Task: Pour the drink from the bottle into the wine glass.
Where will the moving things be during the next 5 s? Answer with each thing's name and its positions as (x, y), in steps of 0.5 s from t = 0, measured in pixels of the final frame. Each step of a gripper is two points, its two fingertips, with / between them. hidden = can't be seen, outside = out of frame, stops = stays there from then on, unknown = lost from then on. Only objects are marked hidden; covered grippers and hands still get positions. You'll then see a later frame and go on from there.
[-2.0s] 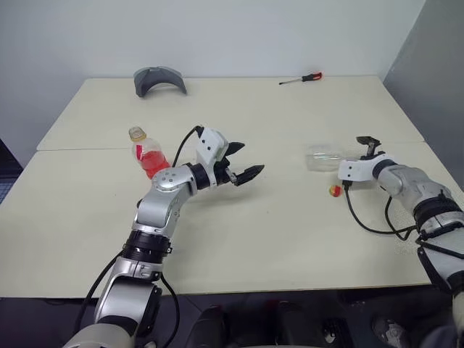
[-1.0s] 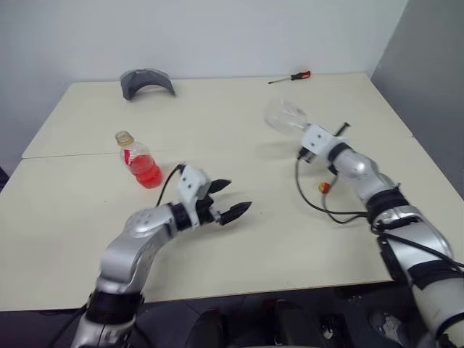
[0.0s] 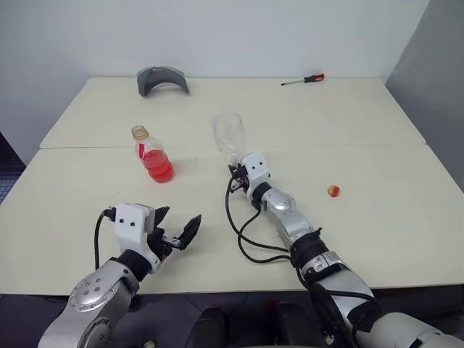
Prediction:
clear wine glass: (231, 146) (231, 146) (234, 149) (238, 151) stops
plastic bottle of red drink: (152, 155) (152, 155) (152, 155) (152, 155) (152, 155) (152, 155) (152, 155) (152, 155) (152, 155) (156, 154) (194, 135)
left gripper: (170, 207)/(202, 214) (171, 199)/(203, 206) (173, 203)/(204, 211) (165, 196)/(197, 202) (150, 185)/(184, 187) (130, 162)/(164, 161) (134, 154)/(167, 154) (136, 151)/(169, 149) (139, 150)/(171, 149) (143, 149)/(165, 146) (191, 127)/(206, 135)
right gripper: (228, 165)/(236, 163) (229, 165)/(236, 163) (231, 167)/(239, 166) (240, 184)/(254, 174) (253, 206)/(270, 185) (252, 215)/(268, 184) (248, 194)/(267, 167) (249, 190)/(268, 165) (250, 191)/(270, 167) (251, 191)/(270, 167) (254, 166)/(277, 146)

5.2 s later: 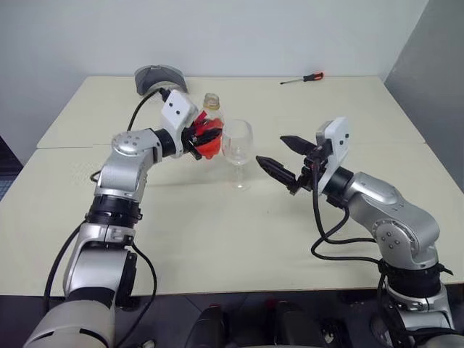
plastic bottle of red drink: (209, 128) (201, 119) (201, 111) (203, 107) (202, 108) (202, 107) (202, 104) (203, 98) (202, 97) (201, 93) (200, 91)
left gripper: (210, 118)/(222, 130) (200, 112)/(212, 126) (200, 103)/(210, 121) (203, 96)/(208, 117) (206, 95)/(204, 118) (209, 95)/(202, 118) (211, 93)/(202, 115) (213, 89)/(202, 109) (214, 87)/(200, 107) (214, 84)/(198, 103) (213, 82)/(197, 101)
right gripper: (255, 157)/(280, 137) (249, 145)/(275, 125) (246, 142)/(273, 123) (245, 142)/(271, 123) (244, 146)/(269, 125) stops

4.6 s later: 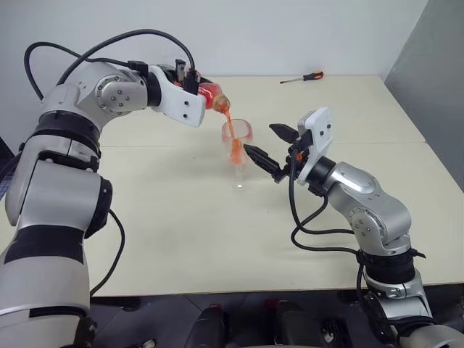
plastic bottle of red drink: (201, 92) (200, 91) (199, 89) (198, 88) (201, 87) (189, 90) (167, 96) (146, 102) (147, 129) (149, 143) (151, 154)
left gripper: (214, 83)/(198, 102) (213, 82)/(197, 101) (213, 81)/(196, 100) (212, 80)/(195, 99) (213, 78)/(198, 98) (195, 82)/(189, 98) (164, 90)/(173, 99) (133, 98)/(157, 99) (132, 126)/(159, 127) (133, 140)/(162, 140) (132, 154)/(164, 154)
right gripper: (243, 145)/(269, 125) (241, 146)/(267, 125) (240, 146)/(265, 125) (239, 146)/(265, 125) (240, 146)/(265, 125) (241, 158)/(265, 134) (242, 177)/(263, 150) (244, 196)/(262, 165) (242, 198)/(261, 166) (241, 194)/(260, 162) (241, 191)/(260, 159)

